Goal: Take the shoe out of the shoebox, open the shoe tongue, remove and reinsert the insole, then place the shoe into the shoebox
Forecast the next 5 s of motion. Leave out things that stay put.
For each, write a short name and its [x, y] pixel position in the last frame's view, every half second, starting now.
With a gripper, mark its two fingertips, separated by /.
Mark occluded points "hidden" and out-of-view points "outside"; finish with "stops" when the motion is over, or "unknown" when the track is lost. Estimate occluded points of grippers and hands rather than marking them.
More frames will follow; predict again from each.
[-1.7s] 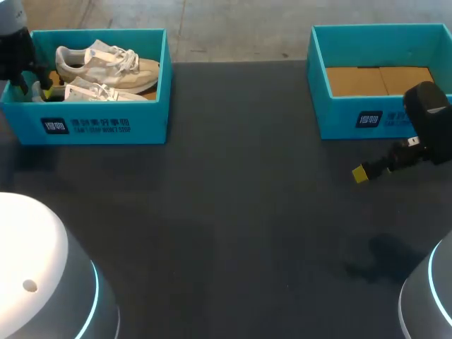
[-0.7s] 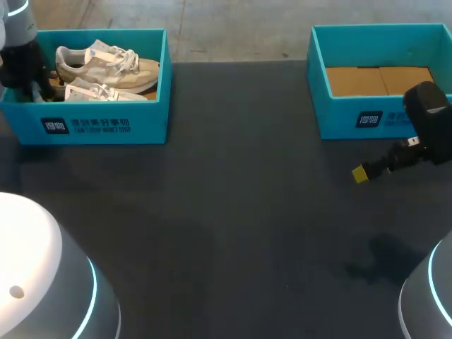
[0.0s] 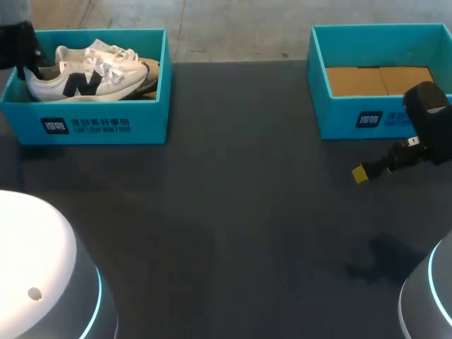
white sneaker with black N logo: [86, 80] [82, 68] [78, 57] [74, 45] [79, 48] [92, 60] [119, 81] [154, 103] [189, 123] [216, 136] [230, 153]
robot's left gripper: [37, 90]/[32, 88] [27, 72]/[23, 71] [23, 58]/[18, 56] [18, 52]/[13, 50] [18, 52]/[13, 51] [33, 63]/[28, 61] [56, 83]/[51, 80] [91, 107]/[85, 104] [122, 126]/[116, 124] [146, 135]/[140, 132] [163, 151]/[158, 148]

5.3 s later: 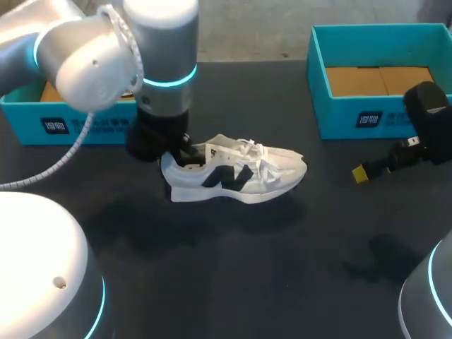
white sneaker with black N logo: [233, 171] [237, 189] [241, 193] stops
black insole with white logo: [232, 174] [237, 190] [240, 194] stops
robot's left gripper: [168, 165]/[163, 162] [177, 182]/[172, 179] [182, 187]/[178, 184] [194, 189]/[173, 177] [189, 167]/[152, 166] [173, 158]/[136, 173] [170, 161]/[133, 177] [154, 171]/[123, 198] [132, 173]/[110, 205] [119, 178]/[103, 211] [118, 178]/[103, 212]

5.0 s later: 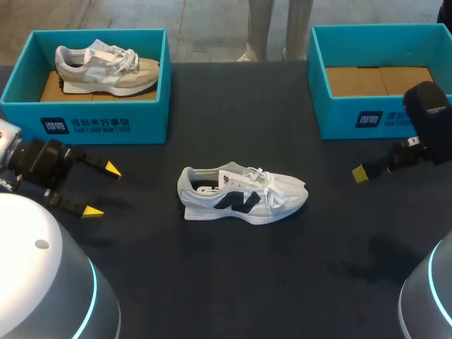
robot's left gripper: [118, 178]/[103, 212] [116, 173]/[105, 206] [123, 174]/[118, 205] [127, 177]/[122, 206] [128, 177]/[124, 206] [131, 177]/[126, 206] [160, 175]/[157, 204] [170, 178]/[166, 208] [185, 178]/[183, 207] [195, 180]/[195, 209] [201, 183]/[201, 207]

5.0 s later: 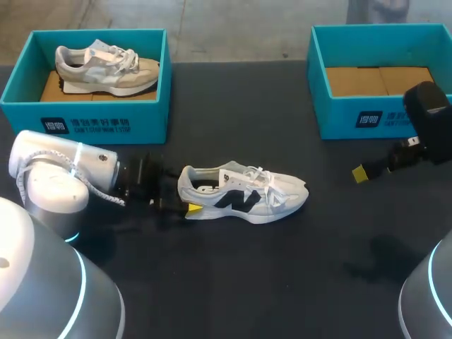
robot's right gripper: [357, 178]/[386, 168] [357, 178]/[386, 168] [356, 174]/[387, 168] [315, 164]/[354, 168] [285, 152]/[324, 157] [275, 148]/[313, 152] [261, 149]/[300, 161] [234, 150]/[273, 161] [222, 159]/[260, 165] [218, 159]/[256, 162] [218, 170]/[255, 169]

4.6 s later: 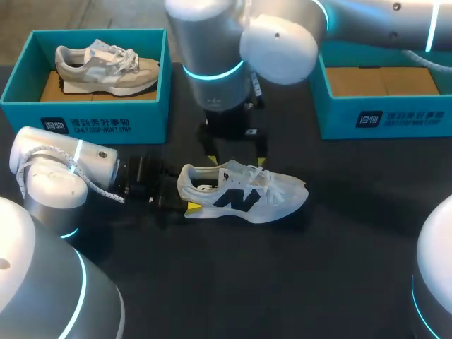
robot's right gripper: [220, 161]/[258, 163] [217, 172]/[253, 171] [217, 182]/[252, 178] [228, 186]/[257, 180] [249, 176]/[254, 175] [274, 174]/[275, 174] [288, 183]/[289, 183] [285, 191]/[305, 190] [263, 172]/[299, 170] [239, 150]/[278, 149] [213, 156]/[250, 142]

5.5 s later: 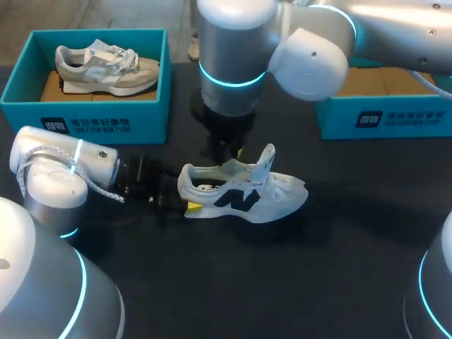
robot's right gripper: [222, 166]/[233, 157] [229, 161]/[229, 161] [225, 168]/[225, 168] [222, 168]/[222, 168] [221, 175]/[221, 175] [225, 179]/[225, 179] [227, 187]/[227, 187] [227, 189]/[230, 180] [225, 190]/[228, 180] [224, 194]/[226, 185] [226, 193]/[226, 192]

